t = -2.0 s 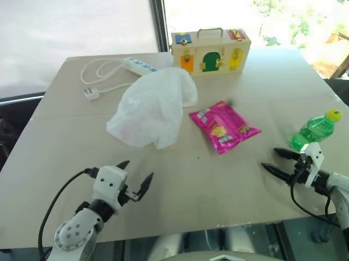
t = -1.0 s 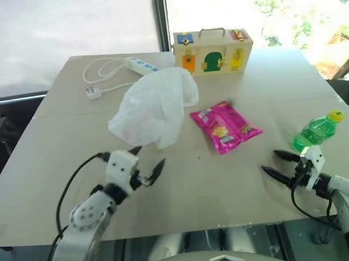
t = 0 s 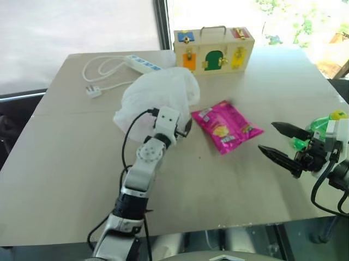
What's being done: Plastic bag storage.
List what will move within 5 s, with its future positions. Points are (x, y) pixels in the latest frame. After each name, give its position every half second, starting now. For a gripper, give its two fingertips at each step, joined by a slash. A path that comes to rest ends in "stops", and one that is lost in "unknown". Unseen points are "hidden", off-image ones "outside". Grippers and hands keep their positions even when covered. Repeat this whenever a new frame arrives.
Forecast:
white plastic bag: (156, 105) (156, 106) (151, 106) (150, 110) (157, 102) (188, 96) (205, 100) (192, 104) (193, 78) (209, 68) (201, 82)
pink snack packet: (225, 127) (225, 127) (225, 127) (216, 125) (229, 121) (247, 120) (239, 125) (211, 117) (208, 70) (220, 64) (208, 82)
green bottle with yellow cap: (315, 131) (315, 131) (315, 131) (315, 131) (315, 131) (314, 130) (312, 127) (311, 126) (310, 125) stops
left gripper: (173, 111)/(191, 118) (174, 117)/(177, 119) (174, 113)/(176, 113) (163, 124)/(165, 125) (178, 113)/(180, 114) (203, 100)/(205, 101) (204, 102)/(206, 103) (200, 115)/(201, 116) (211, 109)/(213, 110) (211, 93)/(213, 94) (186, 88)/(188, 89)
right gripper: (258, 145)/(271, 123) (258, 142)/(272, 120) (245, 117)/(261, 107) (227, 125)/(228, 124) (237, 122)/(239, 121) (256, 124)/(257, 122) (247, 127)/(249, 126) (213, 117)/(215, 116) (212, 70)/(213, 69) (229, 61)/(234, 58) (223, 81)/(234, 73)

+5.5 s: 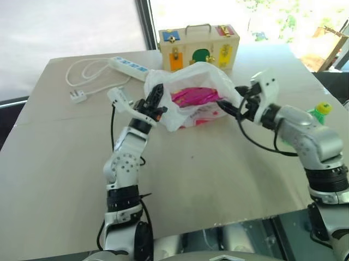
white plastic bag: (192, 95) (192, 96) (194, 98) (197, 77) (191, 92) (198, 95) (199, 96) (195, 93) (190, 90) (184, 87) (185, 91)
pink snack packet: (196, 99) (197, 100) (198, 101) (200, 95) (189, 99) (194, 101) (195, 103) (194, 103) (193, 104) (189, 105) (191, 108)
green bottle with yellow cap: (307, 123) (307, 123) (307, 123) (307, 125) (309, 126) (316, 130) (312, 129) (269, 115) (221, 99) (178, 94) (180, 102)
left gripper: (161, 84)/(163, 84) (161, 83)/(163, 83) (161, 83)/(164, 84) (148, 53)/(151, 53) (157, 68)/(160, 70) (164, 75)/(167, 76) (167, 76)/(170, 77) (167, 75)/(170, 77) (166, 75)/(169, 76) (165, 74)/(167, 75) (163, 76)/(165, 76)
right gripper: (216, 101)/(234, 88) (227, 91)/(238, 83) (245, 77)/(246, 76) (248, 49)/(249, 48) (240, 90)/(254, 76) (331, 101)/(345, 97) (306, 120)/(320, 116) (259, 114)/(276, 104) (210, 100)/(227, 85) (170, 97)/(179, 76) (184, 93)/(196, 72)

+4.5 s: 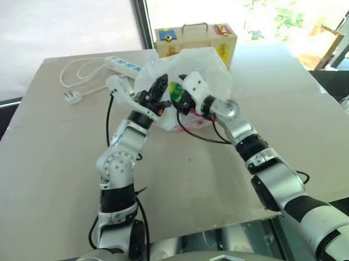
white plastic bag: (184, 87) (185, 91) (185, 94) (185, 96) (177, 101) (179, 98) (184, 87) (187, 87) (192, 90) (192, 89) (193, 86)
pink snack packet: (189, 105) (191, 108) (193, 110) (194, 110) (189, 110) (188, 107) (181, 111) (184, 109) (189, 110) stops
green bottle with yellow cap: (178, 94) (180, 102) (183, 110) (183, 112) (179, 113) (176, 115) (173, 117) (170, 119) (177, 119) stops
left gripper: (165, 74)/(167, 75) (163, 76)/(165, 76) (160, 77)/(163, 78) (161, 77)/(163, 78) (158, 78)/(160, 80) (156, 88)/(159, 88) (153, 79)/(154, 80) (141, 83)/(152, 90) (142, 122)/(153, 135) (145, 121)/(155, 128) (146, 104)/(149, 106)
right gripper: (170, 97)/(179, 76) (184, 93)/(196, 72) (197, 90)/(214, 69) (191, 113)/(204, 95) (192, 107)/(196, 101) (197, 77)/(198, 76) (226, 39)/(228, 37) (234, 38)/(236, 35) (229, 40)/(231, 38) (227, 40)/(229, 38) (230, 37)/(232, 34)

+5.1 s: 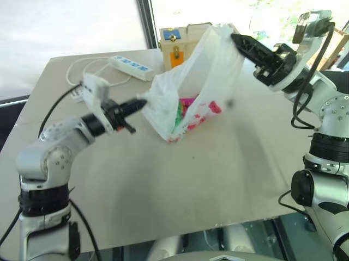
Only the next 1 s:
white plastic bag: (193, 86) (194, 41) (194, 68)
pink snack packet: (188, 110) (169, 80) (189, 113)
green bottle with yellow cap: (178, 117) (166, 83) (176, 113)
left gripper: (146, 99)/(147, 101) outside (93, 5)/(102, 11)
right gripper: (231, 36)/(232, 34) outside (292, 0)/(294, 0)

